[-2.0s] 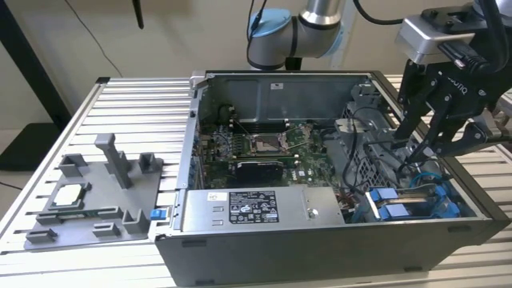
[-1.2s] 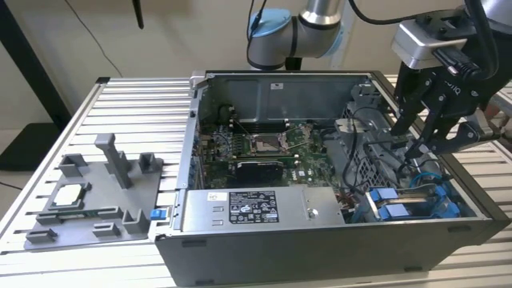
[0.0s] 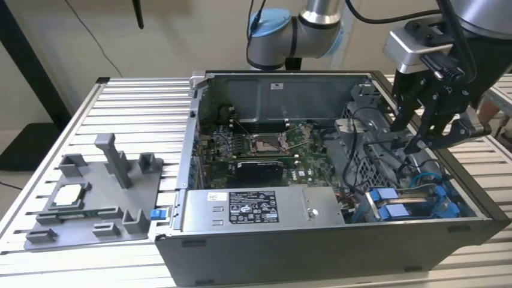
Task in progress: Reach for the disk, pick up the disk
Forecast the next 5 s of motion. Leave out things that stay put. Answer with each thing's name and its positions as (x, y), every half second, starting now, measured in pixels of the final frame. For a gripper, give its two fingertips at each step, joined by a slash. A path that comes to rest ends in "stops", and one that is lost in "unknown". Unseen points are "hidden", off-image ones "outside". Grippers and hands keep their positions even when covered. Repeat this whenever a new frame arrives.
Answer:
gripper: (392, 115)/(424, 161) (390, 119)/(421, 165) (386, 119)/(416, 165) (386, 118)/(416, 164) (387, 116)/(418, 162) (388, 115)/(418, 161) (399, 142)/(399, 142) (399, 142)/(399, 142) (399, 142)/(399, 142) (402, 143)/(402, 143) (416, 144)/(416, 144)

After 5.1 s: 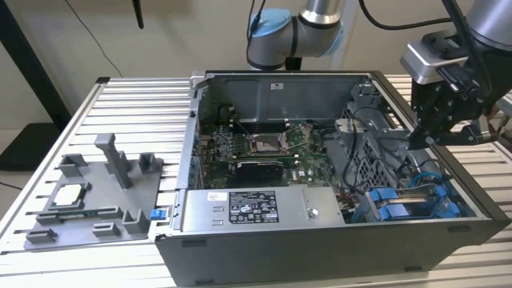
thick black cable: (393, 148) (398, 148) (401, 150) (403, 152) (404, 154) (404, 155) (404, 156) (404, 158) stops
gripper: (419, 144)/(419, 144) (425, 147)/(425, 147) (429, 154)/(429, 154) (433, 161)/(433, 161) (434, 166)/(434, 166) (433, 168)/(433, 168) (430, 171)/(430, 171) (431, 175)/(431, 175) (429, 178)/(429, 178) stops

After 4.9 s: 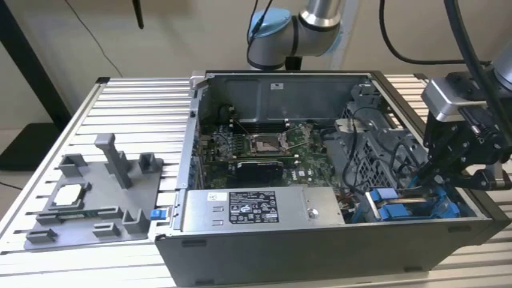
gripper: (427, 181)/(427, 181) (427, 183)/(427, 183) (426, 184)/(426, 184) (427, 184)/(427, 184) (427, 185)/(427, 185) (427, 185)/(427, 185) (426, 186)/(426, 186) (424, 188)/(424, 188) (423, 190)/(423, 190) (417, 159)/(445, 209) (422, 151)/(451, 202)

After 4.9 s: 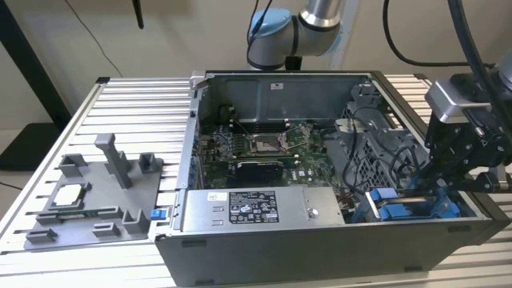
gripper: (421, 153)/(450, 204) (426, 145)/(456, 196) (432, 143)/(464, 194) (443, 142)/(476, 193) (452, 141)/(487, 192) (455, 145)/(491, 198) (455, 147)/(491, 200) (453, 141)/(484, 195) (456, 150)/(488, 205) (454, 149)/(484, 205) (452, 148)/(480, 203)

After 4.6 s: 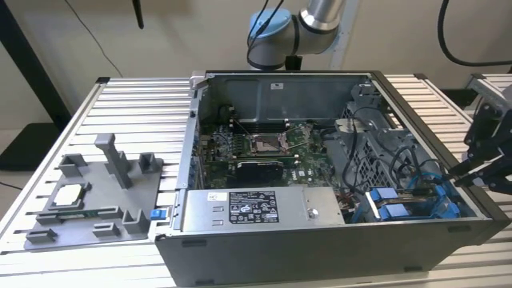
thin black cable: (432, 166) (432, 166) (432, 166) (431, 165) (431, 164) (430, 163) (430, 162) (429, 160) (426, 156) (418, 155) (408, 154)
gripper: (453, 148)/(483, 204) (451, 148)/(479, 203) (449, 146)/(475, 202) (448, 146)/(472, 201) (449, 158)/(462, 189) (449, 172)/(449, 172) (448, 171)/(448, 171) (451, 167)/(451, 167) (447, 163)/(447, 163) (439, 159)/(439, 159) (425, 160)/(425, 160)

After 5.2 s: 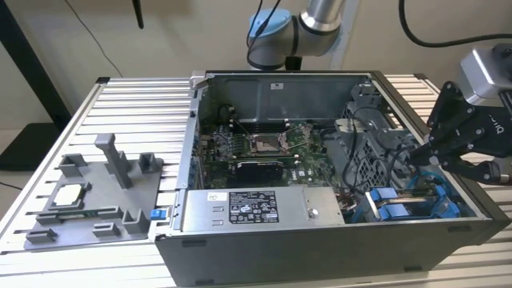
thin black cable: (404, 154) (402, 154) (401, 156) (399, 158) (399, 159) (400, 161) (400, 163) (398, 166) stops
gripper: (419, 160)/(419, 160) (417, 162)/(417, 162) (418, 164)/(418, 164) (415, 167)/(415, 167) (413, 169)/(413, 169) (416, 171)/(416, 171) (419, 173)/(419, 173) (417, 176)/(417, 176) (418, 179)/(418, 179) (418, 181)/(418, 181) (414, 184)/(414, 184)

